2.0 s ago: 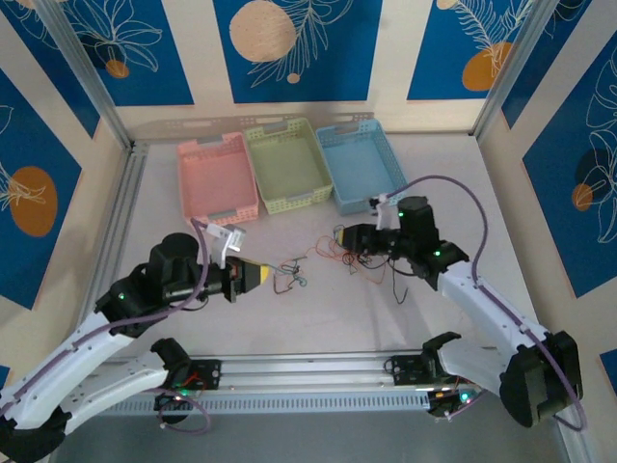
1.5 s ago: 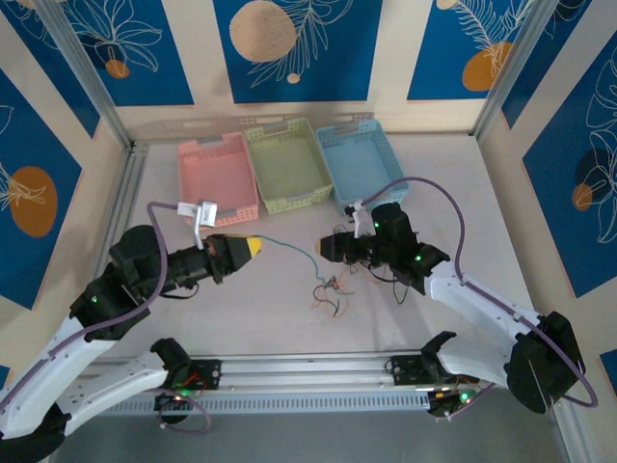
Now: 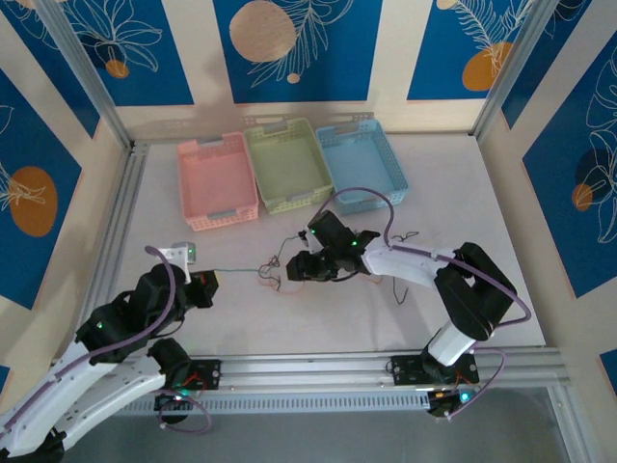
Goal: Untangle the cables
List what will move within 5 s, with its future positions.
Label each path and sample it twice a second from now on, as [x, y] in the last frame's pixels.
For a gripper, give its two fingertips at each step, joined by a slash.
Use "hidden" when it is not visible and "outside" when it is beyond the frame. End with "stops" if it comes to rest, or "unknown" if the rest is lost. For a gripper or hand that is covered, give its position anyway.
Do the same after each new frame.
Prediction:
green cable: [262, 264] [259, 259] [255, 252] [255, 251] [255, 251] [255, 251] [255, 251] [240, 255] [223, 259] [172, 262] [117, 250]
short black cable: [271, 272] [268, 269] [266, 265] [267, 264] [266, 263] [266, 263] [266, 262] [270, 262] [274, 262] [272, 261] [279, 297]
orange cable: [322, 267] [321, 266] [319, 265] [319, 264] [319, 264] [320, 264] [321, 263] [325, 260] [329, 257] [331, 258] [333, 268]
robot's left gripper: [215, 273]/[215, 273] [216, 269]/[217, 269] [215, 265]/[216, 265] [216, 263]/[217, 263] [215, 263]/[216, 263] [218, 263]/[218, 263] [217, 263]/[218, 263] [214, 265]/[214, 265] [159, 259]/[159, 259] [107, 270]/[108, 270] [119, 262]/[120, 262]
robot's right gripper: [289, 276]/[300, 276] [279, 289]/[291, 288] [280, 272]/[291, 272] [293, 273]/[305, 277] [293, 280]/[303, 283] [299, 282]/[300, 282] [306, 273]/[306, 273] [332, 260]/[332, 260] [374, 261]/[375, 261] stops

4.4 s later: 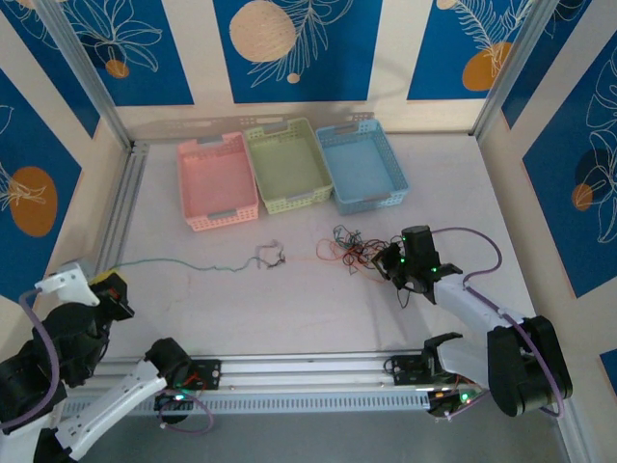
green cable: [183, 264] [99, 251] [228, 247] [262, 218] [280, 172] [269, 139] [223, 150] [220, 181] stops
short black cable: [271, 256] [280, 297] [279, 295] stops
robot's left gripper: [114, 269]/[115, 269] [103, 265]/[104, 264] [203, 241]/[203, 241] [235, 209]/[236, 209] [262, 161]/[263, 161] [243, 125]/[244, 125] [201, 144]/[202, 143] [224, 177]/[224, 177] [220, 186]/[221, 186] [207, 186]/[223, 178] [204, 205]/[222, 198]

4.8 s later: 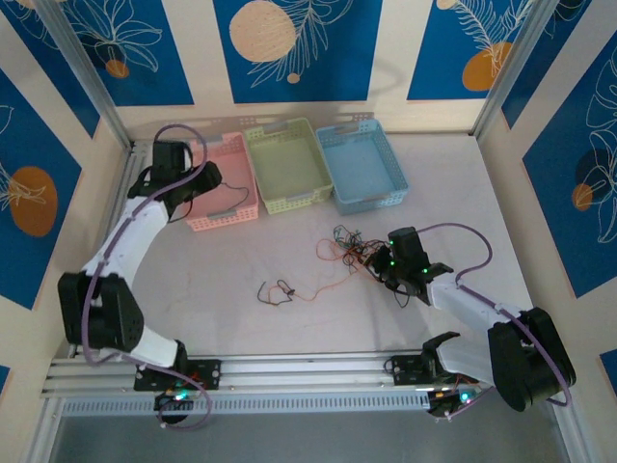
short black cable: [277, 292] [277, 292] [276, 291] [264, 275] [252, 258] [205, 237] [224, 245] [263, 261] [270, 264] stops
orange cable: [333, 268] [333, 268] [332, 268] [328, 263] [323, 257] [329, 259] [333, 261] [326, 264] stops
robot's left gripper: [196, 182]/[214, 174] [244, 260]/[262, 258] [251, 292]/[266, 292] [257, 297]/[264, 297] [251, 274]/[252, 274] [180, 232]/[181, 232] [192, 240]/[193, 240] [239, 250]/[239, 251] [246, 253]/[247, 253] stops
robot's right gripper: [367, 264]/[368, 264] [367, 265]/[367, 265] [366, 265]/[367, 265] [366, 264]/[367, 265] [366, 264]/[367, 265] [367, 264]/[367, 264] [366, 261]/[366, 261] [354, 248]/[364, 253] [320, 263]/[327, 255] [290, 263]/[298, 252] [283, 260]/[291, 250]

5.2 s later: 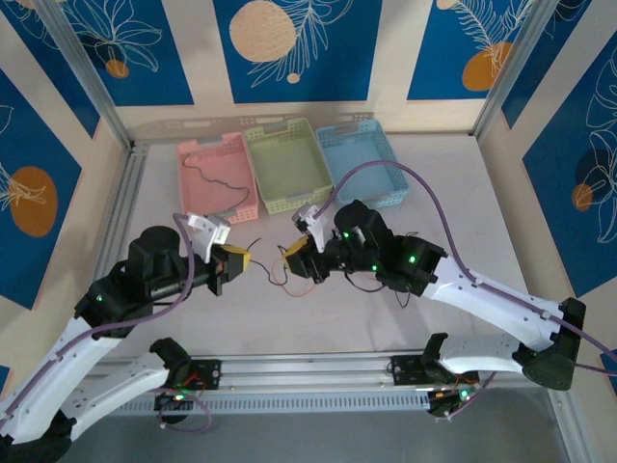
short black cable: [271, 263] [269, 259] [266, 254] [269, 252] [278, 254] [287, 256] [293, 258] [298, 251] [287, 199] [283, 167] [282, 160]
robot's left gripper: [249, 253]/[249, 254] [234, 246]/[235, 246] [213, 235]/[213, 235] [235, 241]/[236, 242] [255, 237]/[256, 237] [278, 234]/[278, 235] [294, 242]/[294, 243] [291, 229]/[292, 229] [267, 171]/[268, 171] [265, 142]/[265, 141] [259, 159]/[279, 158]
robot's right gripper: [284, 258]/[288, 253] [309, 244]/[309, 244] [313, 268]/[313, 268] [315, 262]/[315, 262] [312, 261]/[313, 261] [308, 264]/[308, 264] [301, 270]/[302, 270] [311, 255]/[320, 257] [358, 251]/[368, 254] [360, 259]/[368, 260] [359, 257]/[367, 259]

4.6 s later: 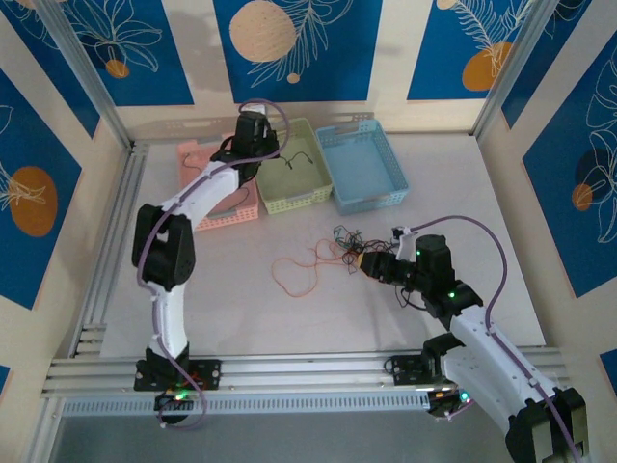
orange cable: [321, 266] [321, 266] [321, 266] [321, 266] [321, 266] [319, 262] [289, 249] [270, 259] stops
tangle of black and green cables: [369, 254] [369, 254] [369, 254] [369, 254] [369, 254] [369, 254] [355, 255] [329, 262] [326, 263] [325, 263] [330, 257]
robot's left gripper: [266, 138]/[268, 138] [257, 165]/[278, 165] [256, 197]/[276, 200] [264, 262]/[285, 266] [279, 262]/[293, 264] [274, 252]/[275, 253] [208, 224]/[209, 224] [176, 237]/[177, 237] [190, 244]/[191, 244] stops
robot's right gripper: [359, 258]/[367, 260] [359, 256]/[367, 258] [359, 257]/[367, 259] [353, 258]/[361, 261] [356, 256]/[364, 259] [357, 255]/[365, 259] [360, 254]/[367, 258] [360, 254]/[367, 258] [355, 251]/[364, 256] [341, 254]/[350, 257] [341, 261]/[350, 264]

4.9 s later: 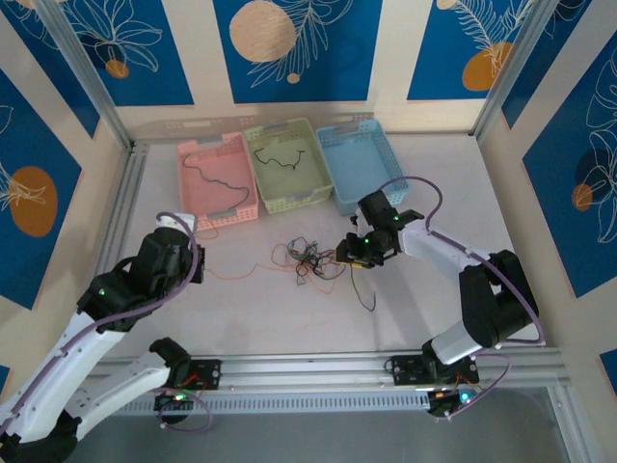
orange cable: [267, 263] [280, 243] [294, 222] [295, 239] [293, 270] [310, 266] [327, 277] [337, 284] stops
tangle of black and green cables: [325, 263] [350, 232] [376, 200] [398, 221] [413, 263] [399, 252] [394, 256] [390, 259] stops
robot's left gripper: [193, 246]/[194, 246] [194, 246]/[195, 246] [188, 245]/[189, 246] [143, 248]/[144, 248] [156, 245]/[157, 245] [208, 237]/[210, 237] [300, 256]/[304, 257] [339, 253]/[348, 259] [335, 261]/[350, 271] [357, 252]/[367, 268] [358, 263]/[364, 276]
robot's right gripper: [339, 260]/[349, 262] [347, 266]/[347, 266] [397, 187]/[397, 187] [499, 193]/[499, 193] [442, 190]/[442, 191] [423, 199]/[424, 199] [412, 229]/[413, 230] [408, 246]/[409, 246] stops

